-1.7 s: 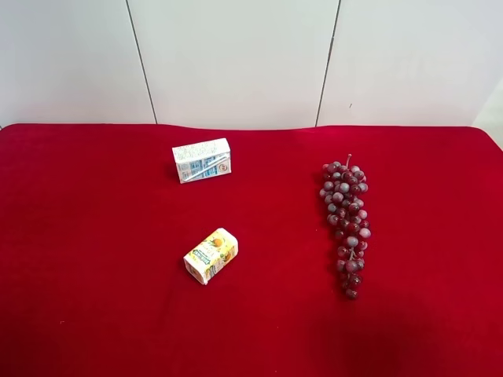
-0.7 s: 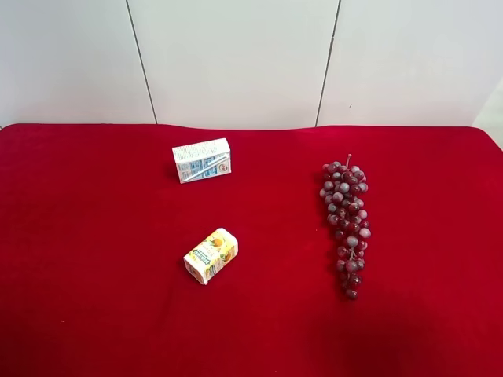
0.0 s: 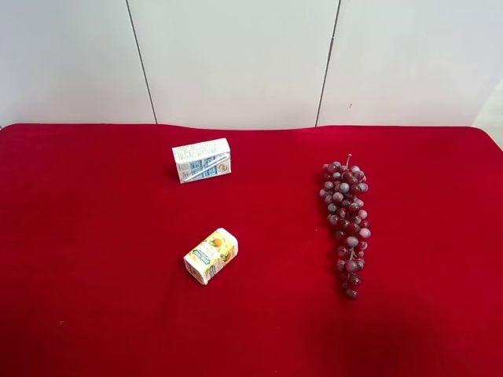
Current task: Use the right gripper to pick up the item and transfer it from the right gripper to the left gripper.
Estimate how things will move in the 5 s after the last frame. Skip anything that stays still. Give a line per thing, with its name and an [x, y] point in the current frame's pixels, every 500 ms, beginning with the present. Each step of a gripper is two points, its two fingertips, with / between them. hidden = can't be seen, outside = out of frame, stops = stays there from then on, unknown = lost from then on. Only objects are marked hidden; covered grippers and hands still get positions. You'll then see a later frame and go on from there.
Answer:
right gripper: outside outside outside [419, 120]/[493, 131] [366, 133]/[427, 141] [317, 173]/[376, 173] [309, 227]/[367, 218] [313, 275]/[370, 259] [332, 272]/[387, 255] [341, 271]/[392, 254] [340, 271]/[386, 256]

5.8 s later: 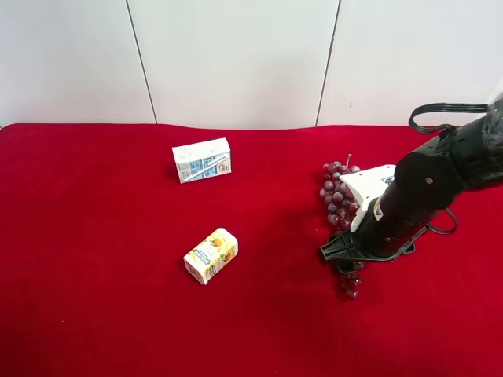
bunch of red grapes: [346, 217] [345, 215] [338, 208] [329, 198] [320, 189] [303, 160] [283, 129] [258, 122] [218, 113] [221, 111] [227, 103]
right gripper: [337, 272]/[377, 258] [346, 267]/[364, 260] [338, 236]/[351, 231] [326, 198]/[338, 194] [313, 161]/[325, 158] [295, 109]/[307, 107] [273, 60]/[286, 59] [244, 43]/[258, 44] [218, 16]/[233, 19] stops

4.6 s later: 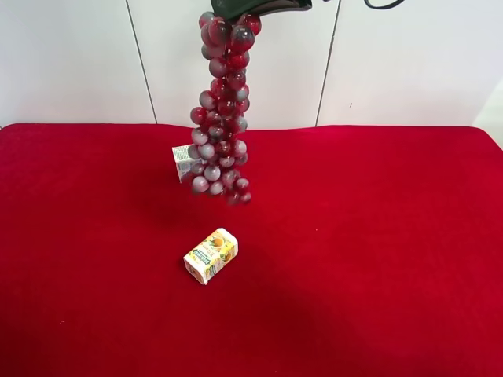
bunch of red grapes: [222, 110] [230, 101] [225, 100] [230, 98] [228, 104] [226, 101] [229, 97] [232, 104] [230, 100] [228, 98] [229, 103]
left gripper: outside [39, 170]/[0, 143] [68, 147]/[24, 123] [86, 133]/[39, 118] [86, 129]/[36, 115] [100, 142]/[55, 123] [139, 184]/[91, 145] [187, 179]/[141, 158] [229, 146]/[172, 118] [254, 129]/[202, 107] [252, 102]/[212, 87]

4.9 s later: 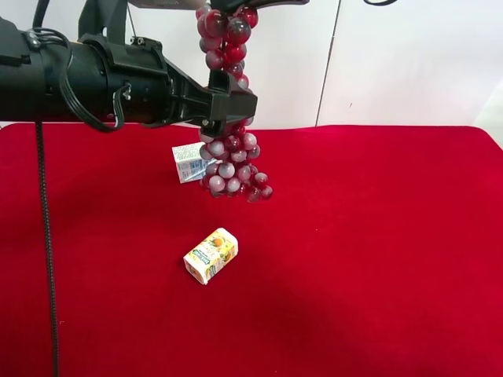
bunch of red grapes: [230, 104] [226, 100] [227, 97] [229, 101] [229, 108] [227, 109] [227, 108] [174, 111] [131, 145] [127, 193] [120, 214]
left gripper: [256, 104]/[211, 88] [237, 95]/[215, 84] [229, 91]/[217, 82] [229, 91]/[217, 82] [229, 91]/[217, 82] [228, 89]/[216, 81] [226, 89]/[214, 80] [170, 93]/[161, 85] [127, 131]/[123, 121] [121, 172]/[120, 162] [114, 192]/[117, 180]
right gripper: [214, 7]/[229, 11] [214, 9]/[229, 12] [215, 9]/[230, 12] [214, 11]/[235, 15] [213, 23]/[251, 26] [235, 59]/[285, 56] [284, 100]/[340, 89] [334, 87]/[398, 75] [388, 200]/[445, 182] [450, 222]/[501, 220] outside

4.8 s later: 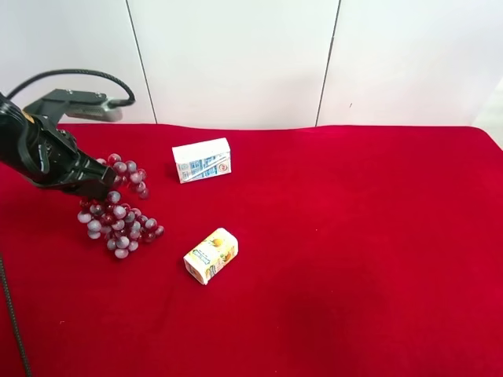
bunch of red grapes: [119, 209] [121, 221] [122, 219] [128, 218] [108, 215] [100, 217] stops
left gripper: [112, 188]/[114, 176] [117, 198]/[121, 186] [120, 195]/[124, 184] [127, 196]/[123, 175] [134, 198]/[127, 172] [119, 202]/[108, 166] outside outside outside outside outside

